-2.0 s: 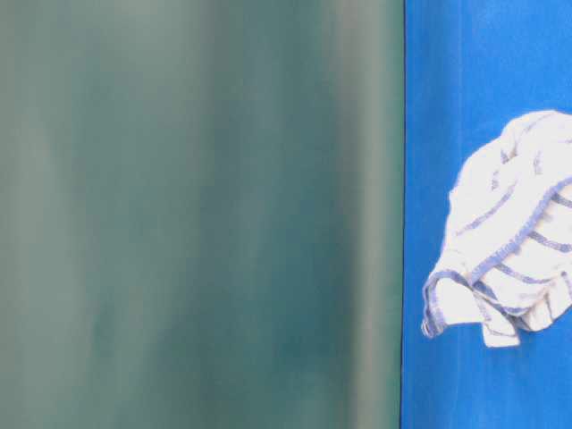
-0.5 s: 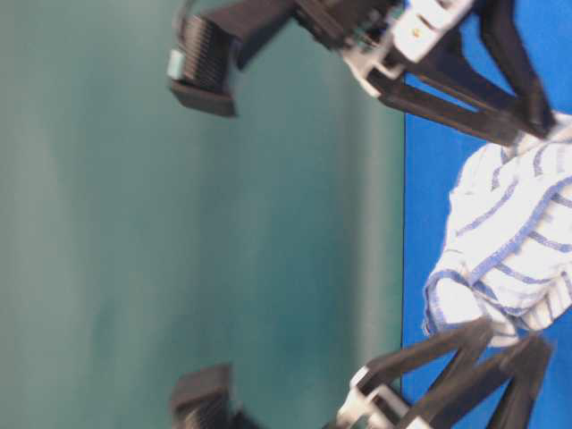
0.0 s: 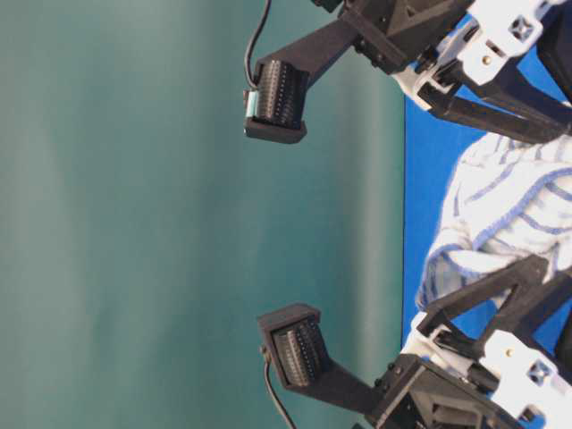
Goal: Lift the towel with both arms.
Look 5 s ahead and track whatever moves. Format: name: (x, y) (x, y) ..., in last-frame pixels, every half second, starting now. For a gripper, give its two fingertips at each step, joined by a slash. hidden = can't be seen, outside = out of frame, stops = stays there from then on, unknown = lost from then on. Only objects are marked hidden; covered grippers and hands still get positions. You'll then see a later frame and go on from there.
white towel with blue stripes: (511, 214) (509, 213) (420, 228) (314, 232) (139, 197) (108, 179) (283, 172) (534, 219) (534, 219) (537, 216) (538, 210)
left gripper: (545, 260)/(570, 275) (547, 251)/(556, 259) (351, 318)/(359, 325) (197, 370)/(204, 377) outside outside outside (10, 348)/(15, 355) (255, 287)/(273, 301) (426, 265)/(455, 280) (534, 263)/(564, 275)
right gripper: (561, 134)/(570, 118) (566, 143)/(570, 143) (363, 156)/(372, 153) (203, 166)/(214, 161) outside outside outside (3, 114)/(8, 110) (241, 73)/(256, 52) (424, 50)/(440, 18) (550, 50)/(563, 22)

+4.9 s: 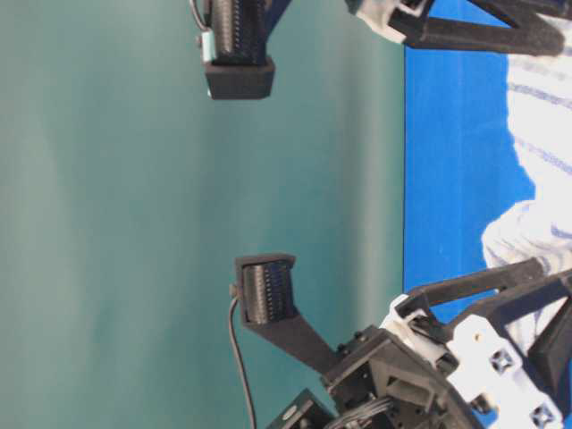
white towel with blue stripes: (542, 213) (523, 199) (505, 185) (364, 193) (153, 222) (92, 250) (111, 248) (276, 246) (481, 246) (532, 246) (532, 246)
left gripper: (540, 263)/(570, 275) (506, 264)/(528, 274) (472, 265)/(483, 272) (305, 290)/(312, 296) (53, 332)/(59, 340) outside outside outside (262, 393)/(273, 408) (383, 402)/(391, 414) (525, 403)/(537, 426)
right gripper: (559, 47)/(570, 18) (507, 63)/(519, 42) (455, 78)/(466, 66) (264, 101)/(274, 94) (21, 125)/(31, 119) outside outside outside (248, 169)/(258, 156) (418, 196)/(428, 184) (548, 195)/(550, 177)

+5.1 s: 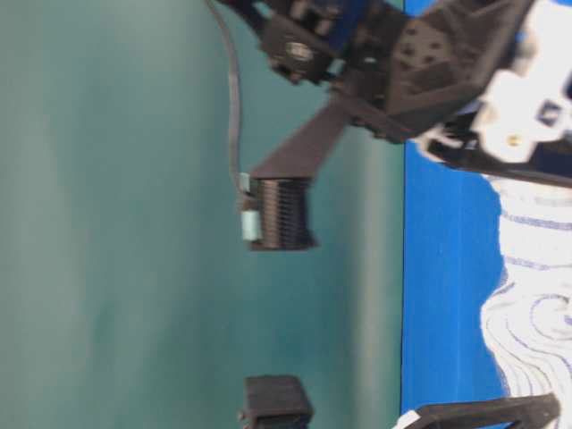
white towel with blue stripes: (532, 246) (532, 248) (439, 252) (346, 256) (242, 254) (149, 235) (143, 228) (232, 231) (531, 241) stops
left gripper: (558, 402)/(570, 427) (565, 391)/(570, 420) (393, 400)/(402, 421) (222, 409)/(231, 421) (87, 416)/(97, 422) outside outside outside outside (155, 337)/(170, 355) (354, 348)/(392, 388)
right gripper: (570, 192)/(570, 172) (570, 195)/(570, 183) (404, 187)/(407, 176) (236, 178)/(243, 169) (103, 172)/(113, 164) outside outside outside outside (145, 143)/(158, 129) (364, 139)/(378, 129)

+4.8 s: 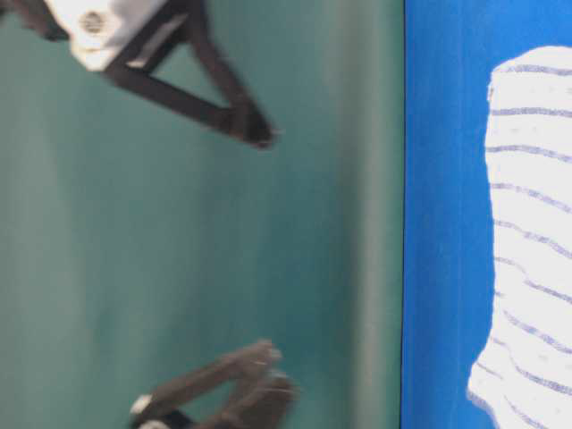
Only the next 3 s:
white towel with blue stripes: (531, 241) (531, 241) (531, 244) (531, 246) (438, 229) (322, 206) (206, 183)
left gripper: (271, 347)/(295, 388) (468, 350)/(524, 388) (559, 342)/(570, 386) (568, 347)/(570, 365) outside outside outside
right gripper: (264, 147)/(275, 135) (503, 128)/(518, 121) (568, 136)/(570, 120) (570, 148)/(570, 137) outside outside outside

